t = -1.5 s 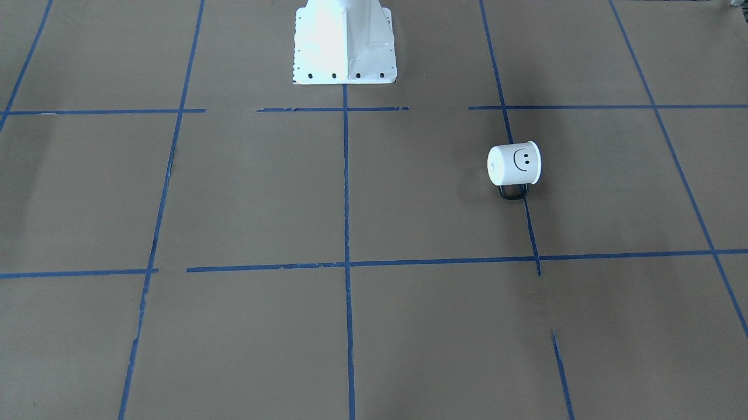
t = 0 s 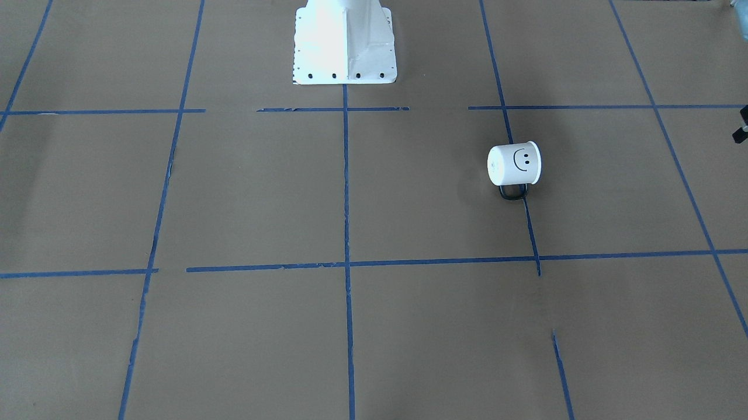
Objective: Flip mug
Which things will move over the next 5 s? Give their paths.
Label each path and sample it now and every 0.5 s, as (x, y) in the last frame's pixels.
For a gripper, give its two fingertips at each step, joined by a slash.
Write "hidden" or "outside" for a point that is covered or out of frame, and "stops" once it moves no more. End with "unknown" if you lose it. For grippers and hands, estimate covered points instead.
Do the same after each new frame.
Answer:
white smiley mug with black handle: (514, 167) (514, 167) (514, 167) (514, 167) (514, 167) (508, 167) (499, 167) (463, 179) (420, 195) (393, 196) (367, 196)
robot's left gripper: (723, 159)/(682, 151) (644, 163)/(614, 159) (596, 169)/(573, 170) (559, 177)/(543, 171) (544, 173)/(531, 165) (530, 178)/(517, 170) (498, 165)/(495, 163) (460, 171)/(459, 171) (410, 202)/(408, 202) (342, 210)/(340, 212) (346, 205)/(344, 206)

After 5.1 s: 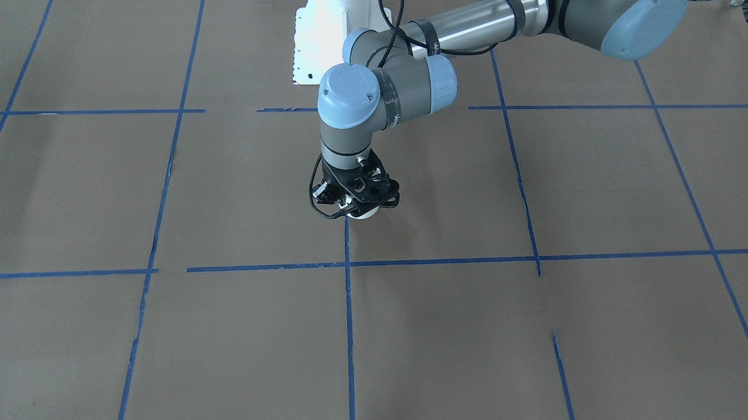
white smiley mug with black handle: (361, 196) (357, 192) (353, 187) stops
robot's left gripper: (344, 202)/(342, 203) (335, 190)/(333, 191) (337, 194)/(334, 195) (352, 181)/(318, 192) (402, 165)/(357, 170) (578, 185)/(528, 178) outside/(707, 173) outside outside stops

